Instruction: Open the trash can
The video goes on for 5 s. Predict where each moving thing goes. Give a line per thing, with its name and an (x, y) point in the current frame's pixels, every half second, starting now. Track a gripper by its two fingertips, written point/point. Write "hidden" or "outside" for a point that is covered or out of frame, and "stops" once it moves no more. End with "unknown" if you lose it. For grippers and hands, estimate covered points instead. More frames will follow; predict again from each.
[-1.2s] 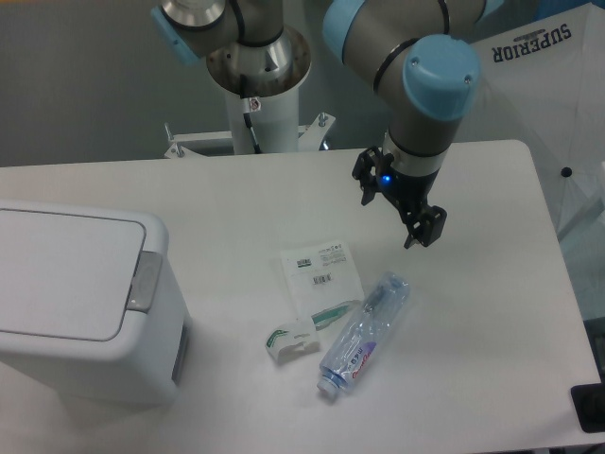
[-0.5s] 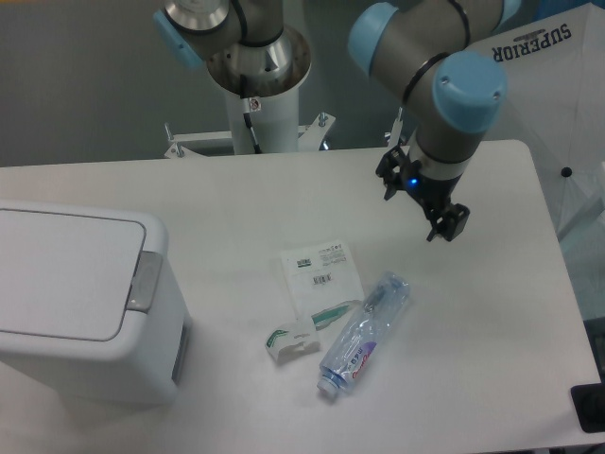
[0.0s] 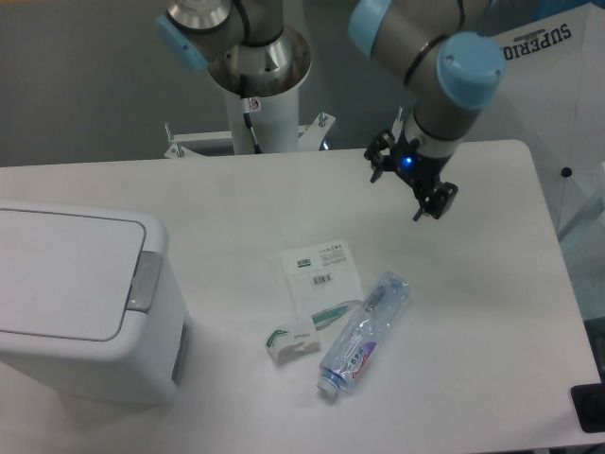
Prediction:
gripper: (415, 219)/(374, 185) (399, 227)/(345, 204) (354, 263)/(292, 241) (286, 278)/(219, 254) (245, 299)/(173, 278) (233, 309)/(160, 286) (232, 315)/(161, 293) (241, 313)/(172, 292) (238, 311)/(170, 292) (234, 303)/(163, 284) (222, 304)/(152, 287)

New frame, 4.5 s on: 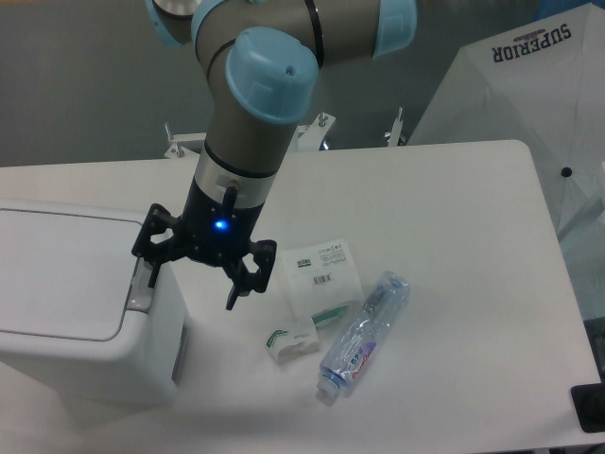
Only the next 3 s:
gripper: (234, 303)/(163, 284) (222, 304)/(152, 287) (223, 306)/(153, 289) (229, 309)/(159, 293) (241, 300)/(167, 283) (320, 340)/(254, 314) (387, 346)/(332, 315)

